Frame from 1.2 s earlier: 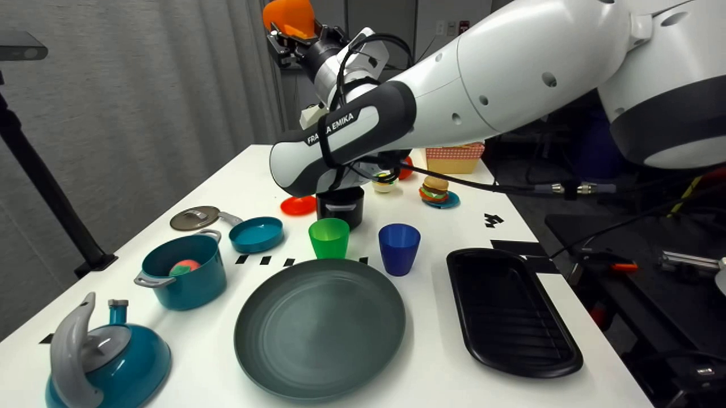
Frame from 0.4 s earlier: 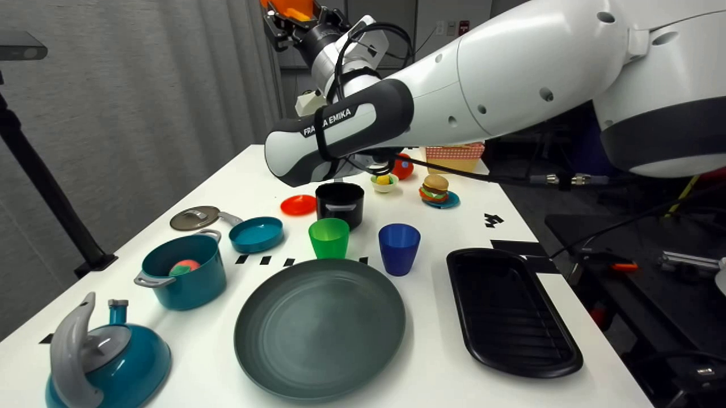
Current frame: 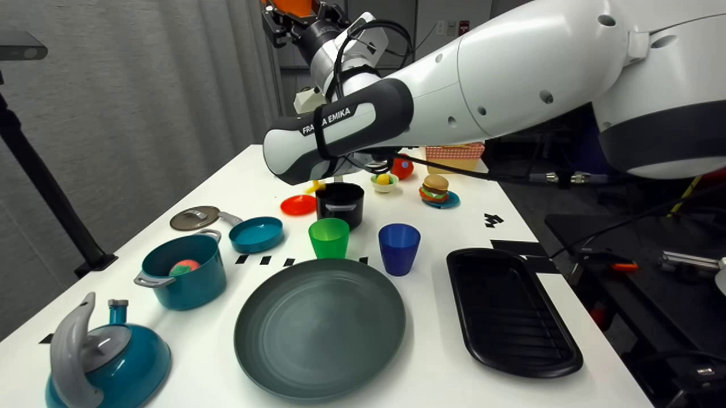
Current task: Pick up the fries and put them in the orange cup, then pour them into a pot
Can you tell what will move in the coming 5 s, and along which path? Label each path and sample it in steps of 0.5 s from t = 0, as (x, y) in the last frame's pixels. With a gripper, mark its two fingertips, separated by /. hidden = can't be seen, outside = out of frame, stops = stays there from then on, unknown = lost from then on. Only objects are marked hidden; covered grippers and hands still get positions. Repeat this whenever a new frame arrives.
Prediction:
orange cup: (288, 1) (286, 5) (277, 26) hidden (265, 82) (290, 114) (328, 140) (365, 160) (401, 180) (425, 179) (433, 156)
gripper: outside/(269, 1) (306, 3)/(269, 7) (297, 33)/(263, 38) (287, 50)/(256, 53) (281, 75)/(251, 77) (304, 113)/(278, 118) (353, 128)/(335, 140) (413, 140)/(401, 157) (433, 155)/(421, 176) (437, 175)/(426, 196) (444, 146)/(433, 162)

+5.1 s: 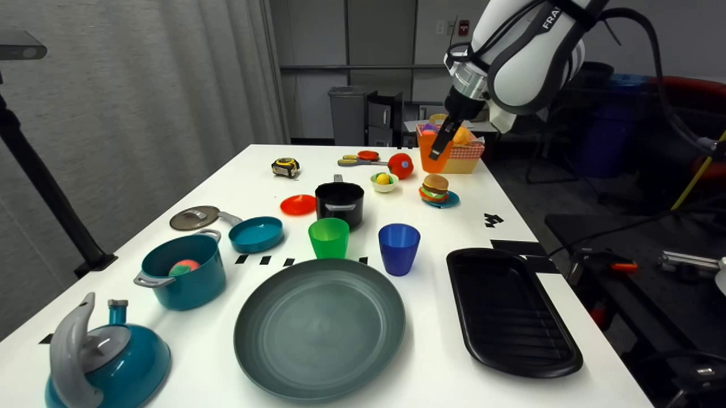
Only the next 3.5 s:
orange cup: (434, 153) (412, 192) (381, 227) (371, 231) stops
blue cup: (399, 249) (399, 249) (400, 256) (403, 261) stops
gripper: (444, 142)/(433, 158) (421, 176)/(414, 193) (388, 216)/(380, 238) (383, 217)/(374, 242) (379, 216)/(369, 245) (364, 188)/(351, 217) (371, 165)/(358, 190) (373, 169)/(360, 195)

